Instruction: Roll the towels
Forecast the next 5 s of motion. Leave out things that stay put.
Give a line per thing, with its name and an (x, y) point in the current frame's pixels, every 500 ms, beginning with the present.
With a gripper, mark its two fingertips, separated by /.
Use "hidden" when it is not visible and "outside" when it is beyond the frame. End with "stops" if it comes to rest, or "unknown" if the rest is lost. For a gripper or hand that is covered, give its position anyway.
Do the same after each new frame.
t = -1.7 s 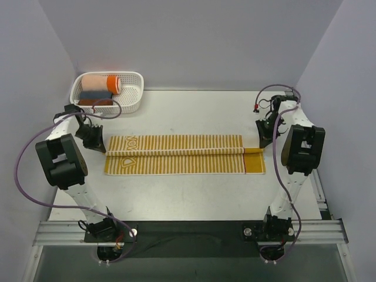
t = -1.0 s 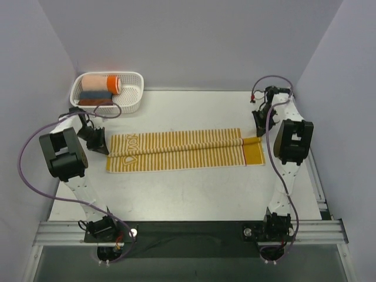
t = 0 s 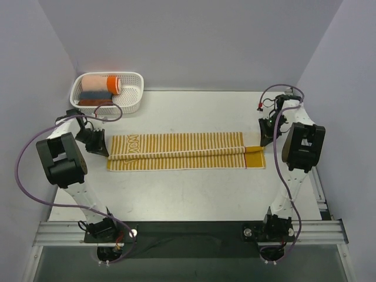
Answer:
robot's left gripper: (108, 155)/(108, 155) (107, 157)/(112, 157) (102, 151)/(109, 155) (103, 151)/(110, 160) (107, 151)/(111, 162) (107, 151)/(112, 161) (108, 150)/(112, 159) (110, 157)/(112, 166) (114, 160)/(115, 167) (113, 163)/(113, 163) (110, 153)/(110, 153)
robot's right gripper: (262, 146)/(263, 146) (260, 150)/(267, 149) (265, 147)/(269, 143) (258, 162)/(261, 155) (257, 160)/(259, 153) (259, 160)/(259, 155) (259, 155)/(259, 154) (258, 155)/(259, 153) (259, 155)/(259, 153) (259, 154)/(259, 152) (259, 151)/(259, 150)

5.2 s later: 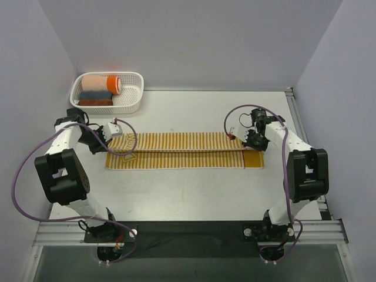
robot's left gripper: (108, 150)/(108, 150) (109, 162)/(109, 162) (112, 167)/(112, 167) (112, 167)/(112, 167) (112, 167)/(112, 167) (112, 167)/(112, 167) (112, 167)/(112, 167) (112, 167)/(112, 167) (112, 167)/(112, 167) (111, 168)/(111, 168) (110, 169)/(112, 175)
robot's right gripper: (260, 150)/(260, 148) (259, 159)/(260, 157) (256, 161)/(257, 160) (259, 152)/(260, 150) (258, 165)/(258, 164) (257, 155)/(257, 154) (258, 157)/(259, 156) (257, 169)/(258, 168) (260, 169)/(261, 168) (260, 169)/(261, 168) (259, 168)/(262, 162)

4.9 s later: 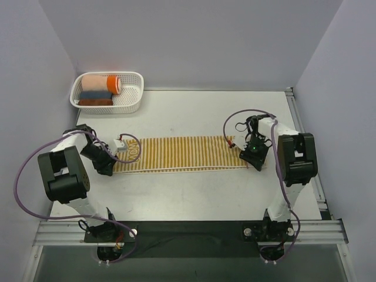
robot's left gripper: (110, 169)/(112, 175) (119, 152)/(123, 157) (128, 163)/(130, 165) (148, 152)/(151, 157) (152, 158)/(154, 166) (141, 153)/(145, 161) (140, 153)/(144, 161) (140, 153)/(144, 161) (140, 153)/(144, 161) (140, 155)/(144, 161) (132, 149)/(136, 151)
robot's right gripper: (259, 170)/(262, 164) (247, 143)/(250, 140) (248, 148)/(251, 147) (236, 155)/(237, 153) (216, 167)/(218, 162) (210, 168)/(211, 163) (210, 167)/(211, 164) (209, 164)/(210, 163) (210, 161)/(210, 160) (212, 172)/(213, 171) (224, 154)/(227, 151)

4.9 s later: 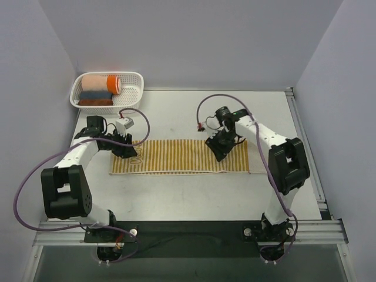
yellow and white striped towel: (189, 156) (189, 156) (187, 152) (186, 150) (186, 150) (186, 150) (199, 149) (189, 151) (181, 151) (178, 151) (177, 151)
robot's left gripper: (133, 151)/(137, 154) (126, 151)/(130, 151) (121, 148)/(125, 148) (121, 148)/(130, 148) (121, 141)/(132, 143) (119, 140)/(131, 141) (124, 143)/(136, 145) (138, 154)/(142, 154) (139, 159)/(141, 159) stops
robot's right gripper: (218, 161)/(221, 157) (246, 148)/(249, 147) (249, 139)/(253, 138) (259, 139)/(268, 139) (256, 145)/(263, 146) (255, 149)/(256, 149) (271, 146)/(272, 146) (232, 136)/(233, 136) (203, 140)/(204, 140) (193, 140)/(194, 140) (189, 143)/(190, 143)

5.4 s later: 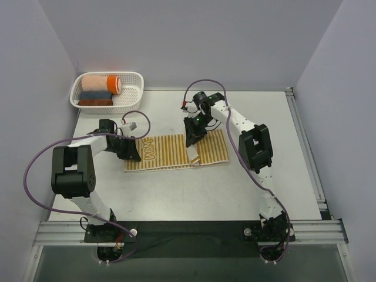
robot's left gripper: (139, 159)/(141, 159) (136, 154)/(141, 155) (138, 157)/(142, 158) (140, 153)/(143, 153) (151, 129)/(156, 131) (151, 145)/(155, 146) (166, 128)/(171, 131) (147, 124)/(155, 130) (161, 165)/(162, 180) (168, 184)/(165, 194) (169, 192)/(169, 192)
robot's right gripper: (187, 147)/(188, 147) (181, 145)/(191, 144) (214, 129)/(216, 129) (217, 154)/(218, 154) (211, 167)/(214, 167) (211, 172)/(213, 172) (202, 181)/(205, 181) (187, 138)/(192, 139) (186, 153)/(189, 153) stops

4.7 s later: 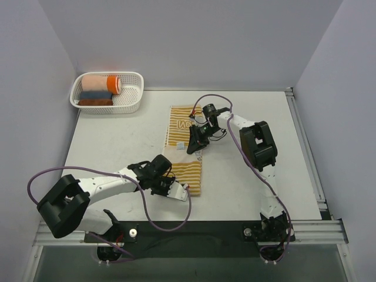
yellow and white striped towel: (183, 151) (184, 154) (184, 150) (185, 145) (184, 141) (183, 138) stops
robot's left gripper: (168, 190)/(168, 192) (174, 195)/(174, 195) (175, 174)/(175, 174) (176, 157)/(176, 157) (174, 150)/(174, 150) (173, 149)/(173, 149) (164, 148)/(167, 150) (154, 144)/(157, 153) (172, 162)/(171, 169) (168, 164)/(168, 168) (168, 164)/(167, 172)
robot's right gripper: (188, 153)/(189, 153) (190, 158)/(191, 158) (190, 160)/(192, 161) (193, 145)/(195, 145) (201, 134)/(209, 137) (193, 154)/(199, 156) (194, 162)/(196, 162) (194, 161)/(196, 162) (195, 161)/(196, 161) (198, 156)/(202, 156) (186, 141)/(189, 142)

